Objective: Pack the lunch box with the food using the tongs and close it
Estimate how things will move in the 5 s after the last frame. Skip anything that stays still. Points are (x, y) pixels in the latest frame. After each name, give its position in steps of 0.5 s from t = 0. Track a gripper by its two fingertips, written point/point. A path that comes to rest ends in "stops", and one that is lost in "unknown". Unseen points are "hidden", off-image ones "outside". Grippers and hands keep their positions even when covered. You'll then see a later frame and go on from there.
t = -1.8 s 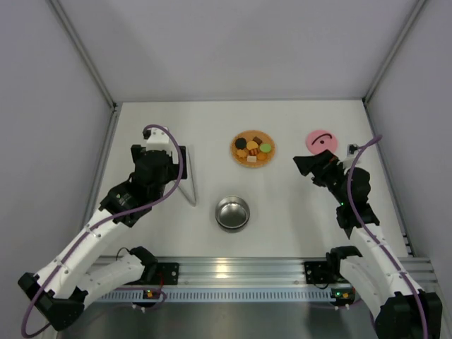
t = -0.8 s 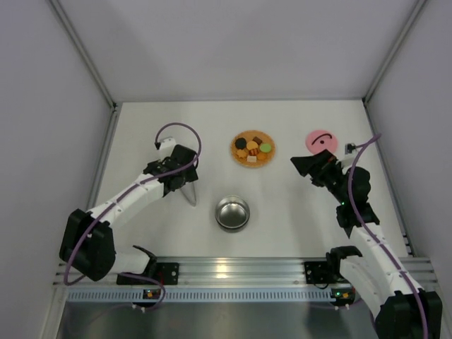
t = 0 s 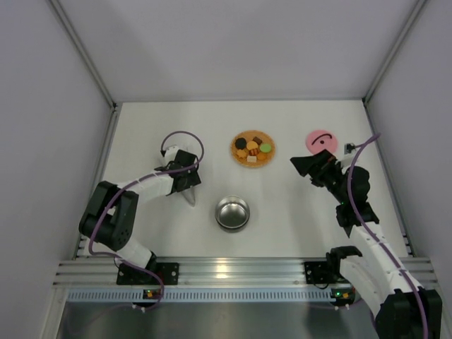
metal tongs: (182, 176) (181, 171) (180, 159) (205, 149) (223, 150) (232, 150) (232, 150) (234, 153) (233, 153) (231, 148) (220, 172)
black round cookie: (241, 143) (241, 143) (241, 143) (241, 143) hidden hidden hidden hidden hidden (239, 131) (232, 157)
robot's left gripper: (173, 189)/(193, 181) (177, 186)/(186, 183) (176, 165)/(182, 163) (202, 153)/(210, 152) (225, 158)/(235, 159) (226, 156)/(236, 158) (225, 157)/(237, 158) (226, 159)/(238, 160) (228, 159)/(237, 161) (227, 151)/(236, 152) (212, 176)/(221, 178)

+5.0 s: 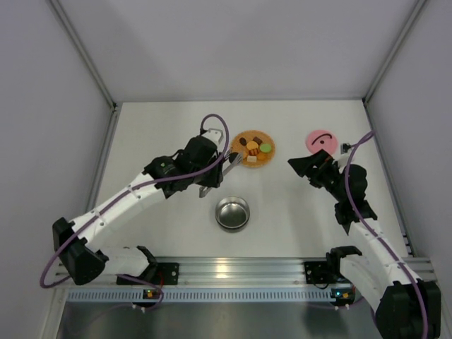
metal tongs: (220, 172) (208, 201) (207, 209) (208, 213) (210, 209) (225, 177) (233, 151) (235, 147) (238, 147) stops
black round cookie: (232, 157) (224, 187) (226, 197) (229, 203) (229, 211) stops
robot's left gripper: (212, 176)/(221, 178) (199, 204)/(208, 207) (199, 212)/(207, 215) (198, 216)/(207, 220) (199, 216)/(209, 220) (215, 179)/(227, 183) (225, 155)/(237, 157) (226, 156)/(236, 157) (230, 154)/(240, 155) stops

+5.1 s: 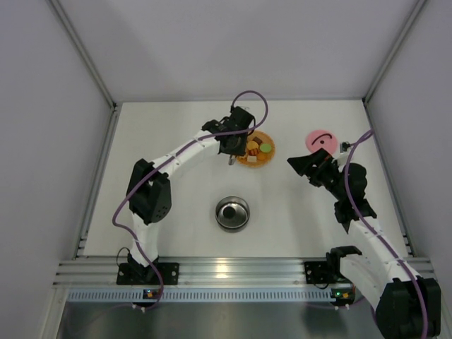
metal tongs: (238, 143) (231, 145) (213, 165) (201, 198) (200, 213) (202, 214) (215, 187) (231, 166) (235, 167) (237, 166) (240, 166)
brown oval chocolate: hidden hidden (227, 150) (222, 184) (224, 200) (227, 206) (233, 220) stops
robot's left gripper: (233, 152)/(239, 153) (229, 148)/(236, 149) (207, 169)/(214, 170) (194, 202)/(201, 204) (193, 216)/(200, 219) (193, 219)/(201, 222) (206, 190)/(216, 192) (223, 170)/(233, 171) (227, 172)/(237, 173) (230, 172)/(241, 173) (232, 171)/(243, 172)

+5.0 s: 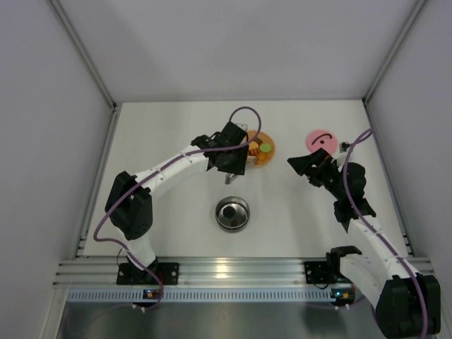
metal tongs: (240, 166) (240, 165) (239, 163) (231, 166) (206, 202) (204, 216) (207, 207) (233, 166) (241, 158) (246, 154) (246, 157)
cream rectangular food piece: (251, 159) (250, 158) (249, 155) (245, 151) (229, 188) (229, 207) (239, 210) stops
robot's left gripper: (232, 171)/(243, 172) (233, 170)/(242, 171) (236, 167)/(243, 169) (223, 169)/(231, 171) (198, 207)/(205, 209) (195, 220)/(204, 223) (197, 212)/(206, 215) (224, 171)/(234, 173) (236, 160)/(247, 163) (236, 161)/(247, 164) (237, 164)/(248, 166)

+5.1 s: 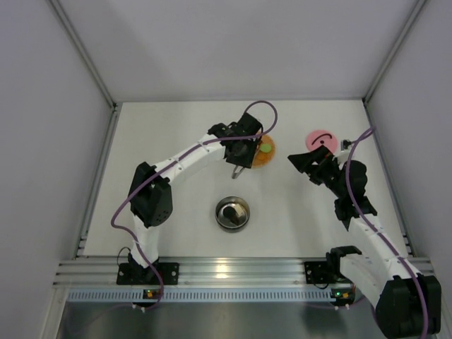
metal tongs: (246, 157) (244, 157) (243, 156) (224, 169) (207, 200) (204, 216) (213, 196) (233, 162) (235, 153) stops
red striped bacon piece: hidden hidden (251, 150) (237, 161) (227, 195) (227, 219) (232, 223) stops
robot's left gripper: (238, 164)/(247, 166) (240, 164)/(246, 166) (237, 162)/(243, 164) (219, 173)/(225, 174) (201, 204)/(207, 206) (197, 219)/(204, 222) (202, 206)/(210, 209) (224, 163)/(236, 167) (223, 160)/(234, 163) stops

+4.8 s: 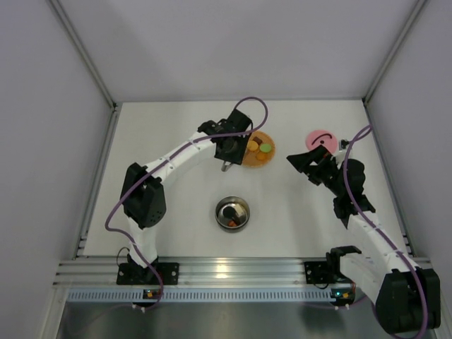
metal tongs: (236, 153) (235, 153) (230, 152) (218, 170) (208, 198) (206, 211) (208, 211) (210, 209) (222, 184) (241, 157) (251, 150)
orange fish-shaped cookie: (243, 150) (242, 149) (239, 144) (233, 160) (228, 189) (229, 202) (230, 204) (235, 208) (238, 210) stops
robot's left gripper: (226, 159)/(237, 162) (228, 160)/(236, 162) (226, 157)/(234, 159) (209, 173)/(217, 176) (196, 206)/(204, 211) (197, 213)/(205, 217) (198, 213)/(206, 218) (200, 210)/(209, 216) (207, 191)/(218, 197) (235, 155)/(247, 159) (241, 158)/(253, 162)

